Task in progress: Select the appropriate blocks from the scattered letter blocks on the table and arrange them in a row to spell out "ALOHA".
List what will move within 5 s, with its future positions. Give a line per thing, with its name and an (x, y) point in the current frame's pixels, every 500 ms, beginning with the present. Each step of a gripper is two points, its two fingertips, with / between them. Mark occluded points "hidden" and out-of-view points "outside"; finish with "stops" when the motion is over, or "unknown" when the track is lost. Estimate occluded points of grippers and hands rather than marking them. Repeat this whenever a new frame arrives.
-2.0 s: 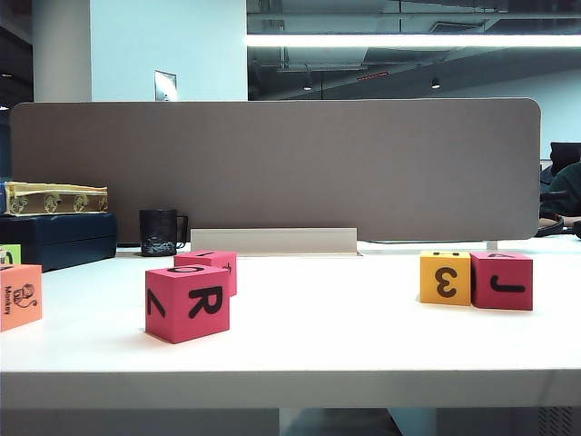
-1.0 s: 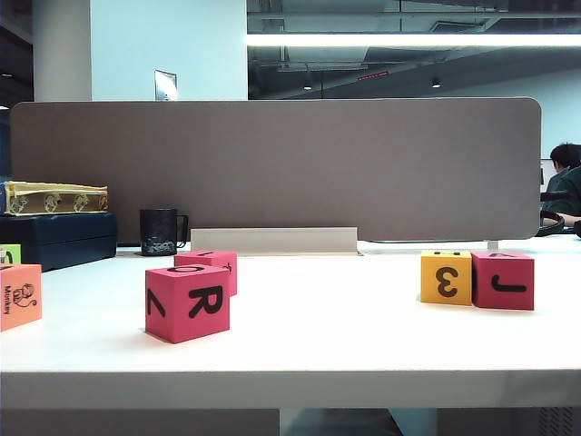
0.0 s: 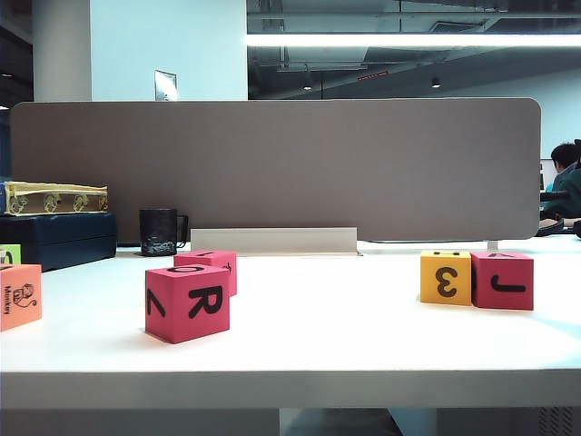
red O block with 7 and R: (187, 303) (187, 303) (187, 303) (187, 303) (187, 303) (187, 303) (187, 303) (187, 303) (186, 303) (184, 302) (216, 288)
robot's left gripper: outside (62, 109)/(62, 109) (63, 120)/(63, 120) (43, 150)/(43, 150) (86, 235)/(106, 230) (122, 241)/(166, 232) (147, 248)/(194, 242) (148, 270)/(199, 265) (157, 290)/(204, 295) (171, 286)/(205, 290) (205, 275)/(237, 278)
robot's right gripper: outside outside outside (541, 5)/(541, 5) (532, 42)/(532, 42) (472, 82)/(472, 82) (459, 87)/(459, 87) (454, 84)/(454, 84) stops

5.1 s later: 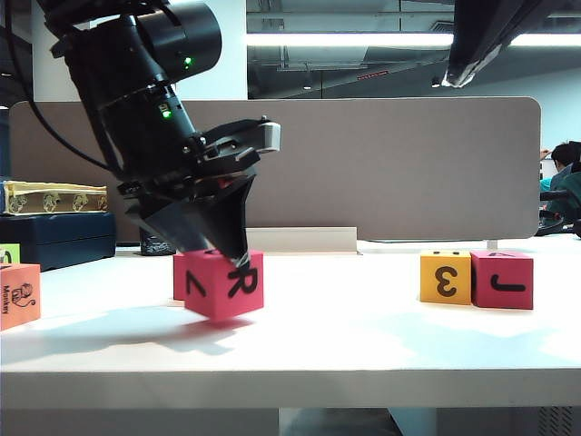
red O block with 7 and R: (224, 284) (252, 276) (263, 274) (265, 268) (265, 278) stops
robot's left gripper: (211, 269)/(243, 272) (243, 270)/(275, 275) (252, 247)/(285, 250) (254, 253)/(288, 257) (251, 250)/(300, 255) (252, 200)/(298, 203) (136, 186)/(184, 183) (33, 203)/(92, 201) outside/(46, 254) outside/(27, 279) outside/(32, 291)
robot's right gripper: (452, 83)/(452, 83) (452, 83)/(452, 83) (452, 83)/(452, 83) (455, 85)/(455, 85) (458, 87)/(458, 87) (460, 88)/(460, 88) (453, 84)/(453, 84) (446, 80)/(446, 80) (443, 80)/(443, 80) (413, 65)/(413, 65) (367, 19)/(367, 19)

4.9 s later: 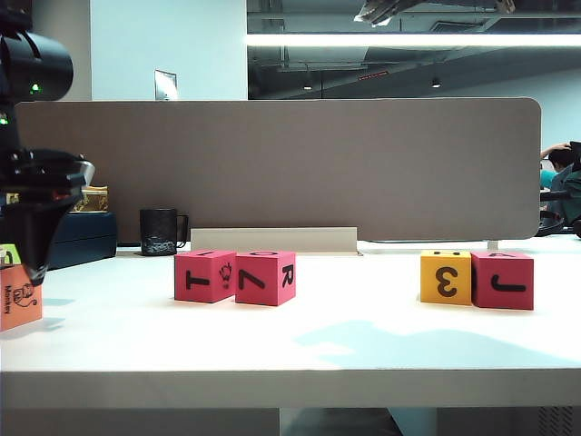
orange A block with monkey: (13, 297) (16, 298) (21, 295) (54, 276) (102, 256) (136, 268) (141, 270) (149, 274) stops
robot's left gripper: outside/(35, 283) outside/(29, 306) outside/(30, 300) (39, 279)/(76, 279) (93, 256)/(127, 255) (123, 273)/(155, 272) (132, 271)/(164, 269) (133, 272)/(178, 267) (134, 240)/(184, 236) (158, 175)/(204, 159) (193, 111)/(233, 92)
robot's right gripper: (367, 19)/(367, 19) (366, 19)/(366, 19) (366, 19)/(366, 19) (362, 16)/(362, 16) (361, 19)/(361, 19) (362, 19)/(362, 19) (366, 26)/(366, 26) (367, 27)/(367, 27) (368, 27)/(368, 27) (419, 101)/(419, 101) (497, 180)/(497, 180)

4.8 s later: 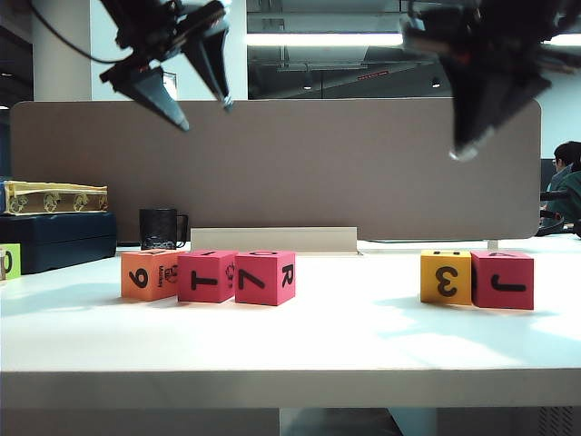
yellow H block with 3: (446, 278) (446, 278) (446, 278) (446, 278) (443, 277) (390, 277) (342, 276) (309, 275) stops
red A block with J: (502, 281) (502, 281) (502, 281) (502, 281) (496, 280) (442, 278) (390, 278) (354, 279) stops
robot's left gripper: (187, 134)/(225, 115) (192, 91)/(233, 70) (234, 69)/(261, 47) (243, 62)/(269, 38) (243, 62)/(269, 37) (245, 60)/(271, 35) (245, 60)/(271, 35) (245, 60)/(271, 36) (198, 78)/(223, 68) (123, 92)/(131, 91) (121, 186)/(122, 186)
robot's right gripper: (454, 153)/(454, 153) (537, 188)/(537, 188) (569, 224)/(569, 224) (565, 267)/(565, 267) (526, 276)/(526, 276) (472, 267)/(472, 267) (421, 289)/(421, 289) (385, 284)/(385, 284) (404, 282)/(404, 282) (397, 264)/(397, 264) (344, 184)/(344, 184)

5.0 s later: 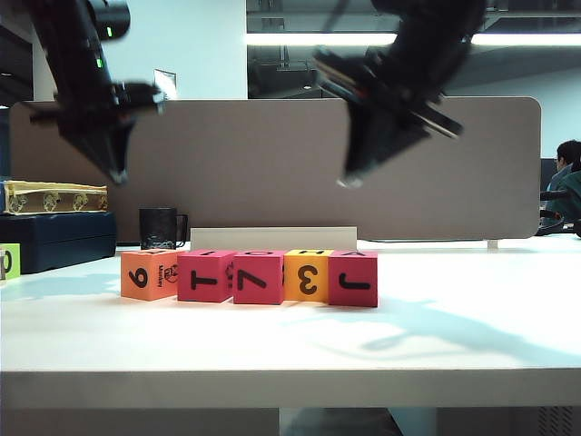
red O block with 7 and R: (260, 277) (260, 277) (260, 277) (260, 277) (270, 278) (279, 278) stops
red L block with T: (207, 276) (207, 276) (207, 276) (207, 276) (223, 276) (233, 277) stops
orange A block with monkey: (151, 274) (151, 274) (151, 274) (154, 275) (175, 275) (185, 276) stops
yellow H block with 3: (307, 275) (307, 275) (307, 275) (307, 275) (318, 276) (328, 276) stops
red A block with J: (352, 279) (352, 279) (352, 279) (352, 279) (364, 279) (375, 279) stops
robot's left gripper: (121, 184)/(122, 184) (105, 223)/(106, 223) (104, 259)/(104, 259) (136, 266)/(136, 266) (153, 268)/(153, 267) (160, 272)/(161, 272) (135, 219)/(136, 219) (188, 197)/(188, 196) (217, 175)/(218, 175) (193, 29)/(194, 29) outside
robot's right gripper: (346, 185)/(346, 186) (291, 130)/(291, 130) (300, 117)/(300, 117) (296, 116)/(296, 116) (296, 116)/(296, 116) (298, 117)/(298, 117) (318, 122)/(318, 122) (376, 136)/(376, 136) (367, 166)/(367, 166) (345, 195)/(345, 195) (338, 233)/(338, 233)

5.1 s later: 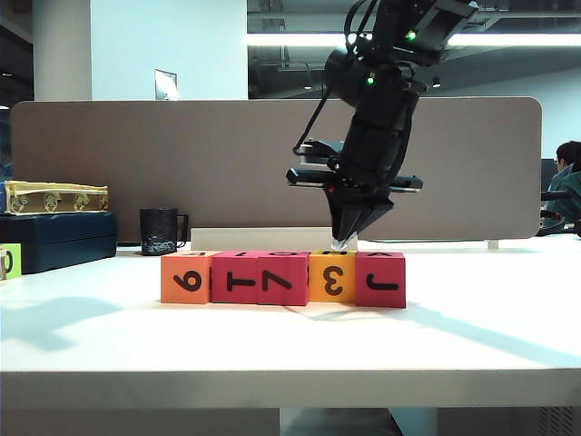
red O block with 7 and R: (282, 278) (281, 278) (278, 279) (277, 279) (277, 279) (277, 279) (276, 279) (268, 279) (268, 279) (267, 279) (256, 278)
red L block with T: (236, 277) (235, 277) (232, 277) (231, 277) (231, 277) (231, 277) (231, 277) (222, 277) (222, 277) (222, 277) (211, 277)
orange A block with monkey: (188, 277) (187, 277) (186, 277) (185, 277) (185, 277) (185, 277) (185, 277) (177, 277) (177, 277) (176, 277) (165, 277)
yellow H block with 3: (332, 276) (331, 278) (329, 280) (329, 281) (329, 281) (328, 281) (325, 281) (316, 280) (316, 280) (315, 280) (303, 280)
red A block with J: (379, 279) (384, 280) (385, 281) (385, 281) (385, 281) (384, 281) (375, 281) (365, 280) (365, 280) (364, 280) (353, 278)
robot's right gripper: (335, 247)/(335, 247) (335, 255)/(335, 255) (330, 257)/(330, 257) (352, 229)/(352, 229) (425, 222)/(425, 222) (429, 261)/(429, 261) (408, 277)/(408, 277) (396, 275)/(396, 275) (420, 267)/(420, 267) (413, 246)/(413, 246) (393, 267)/(393, 267)

